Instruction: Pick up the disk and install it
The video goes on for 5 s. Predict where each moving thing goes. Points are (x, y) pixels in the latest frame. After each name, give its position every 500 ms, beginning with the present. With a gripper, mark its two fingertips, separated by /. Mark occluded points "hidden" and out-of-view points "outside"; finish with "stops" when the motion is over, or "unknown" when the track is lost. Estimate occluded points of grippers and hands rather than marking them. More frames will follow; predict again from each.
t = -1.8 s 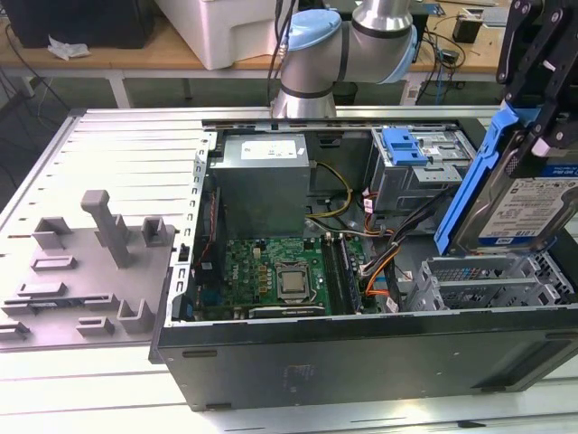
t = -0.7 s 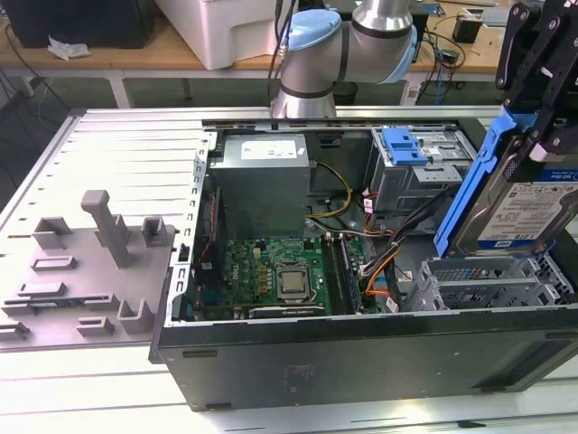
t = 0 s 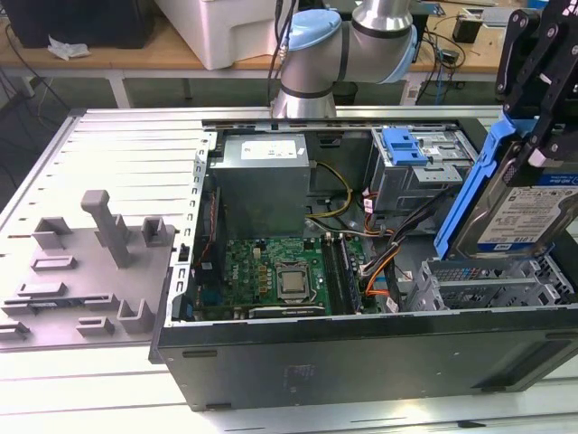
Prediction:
hard disk in blue caddy: (527, 191) (526, 193) (525, 195) (525, 196) (525, 197) (524, 198) (524, 199) (523, 200) stops
gripper: (501, 158)/(516, 180) (500, 161)/(515, 182) (499, 163)/(514, 185) (499, 163)/(514, 185) (499, 164)/(513, 186) (498, 166)/(512, 188) (497, 167)/(512, 189) (496, 169)/(511, 190) stops

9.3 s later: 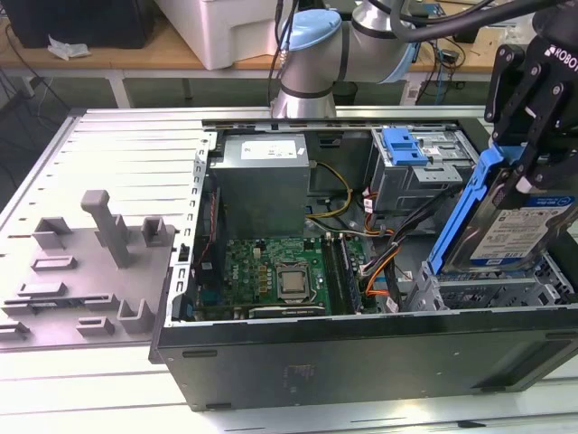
hard disk in blue caddy: (518, 212) (518, 213) (518, 214) (517, 215) (517, 217) (516, 218) (516, 219) (515, 220) (513, 223) (512, 225) (510, 227)
gripper: (491, 180)/(506, 202) (491, 181)/(505, 203) (491, 182)/(505, 204) (490, 184)/(504, 206) (489, 185)/(503, 207) (489, 187)/(503, 209) (488, 188)/(502, 210) (488, 190)/(502, 212) (486, 193)/(500, 215) (485, 195)/(498, 217) (484, 197)/(497, 219)

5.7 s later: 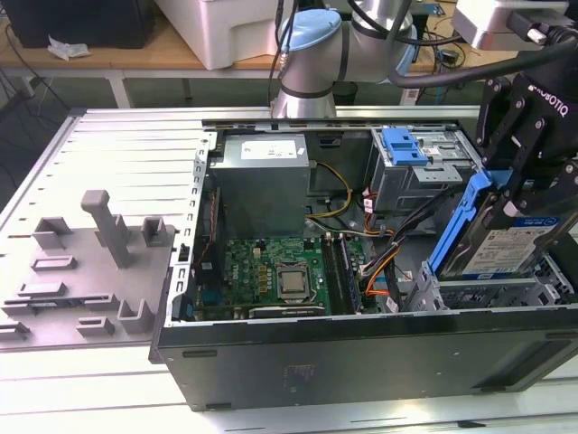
hard disk in blue caddy: (508, 231) (507, 233) (505, 235) (503, 237) (501, 240) (499, 242) (498, 245) (497, 247) (496, 248) (494, 250) (475, 281)
gripper: (482, 200)/(495, 222) (481, 202)/(494, 224) (480, 204)/(493, 226) (479, 207)/(491, 228) (477, 210)/(490, 231) (476, 212)/(488, 233) (475, 214)/(487, 236) (474, 216)/(486, 237) stops

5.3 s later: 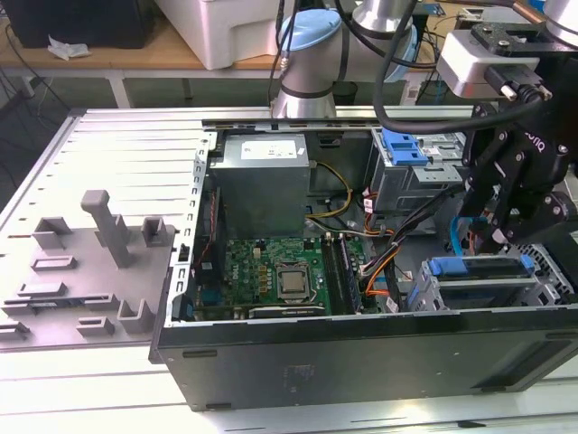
gripper: (470, 216)/(486, 244) (469, 211)/(489, 248) (469, 211)/(489, 248) (469, 211)/(489, 248) (469, 211)/(489, 248) (468, 210)/(489, 247) (465, 203)/(486, 236) (466, 194)/(486, 226) (471, 190)/(490, 220) (478, 192)/(491, 212) (485, 190)/(498, 211)

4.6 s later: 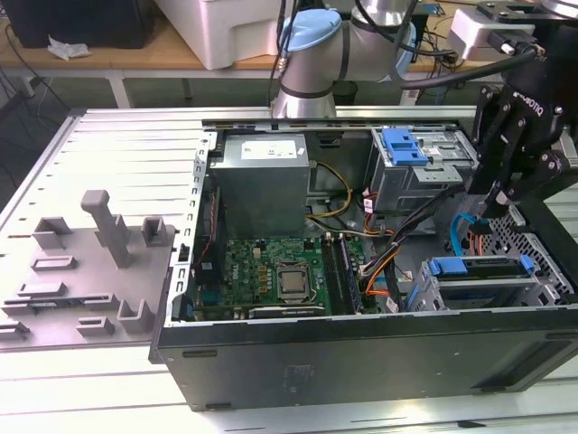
gripper: (479, 191)/(492, 212) (486, 190)/(499, 210) (491, 188)/(502, 206) (495, 184)/(503, 198) (495, 182)/(503, 195) (495, 184)/(504, 195) (495, 179)/(504, 190) (494, 175)/(503, 184) (492, 175)/(501, 183) (492, 177)/(501, 185) (492, 180)/(500, 188)

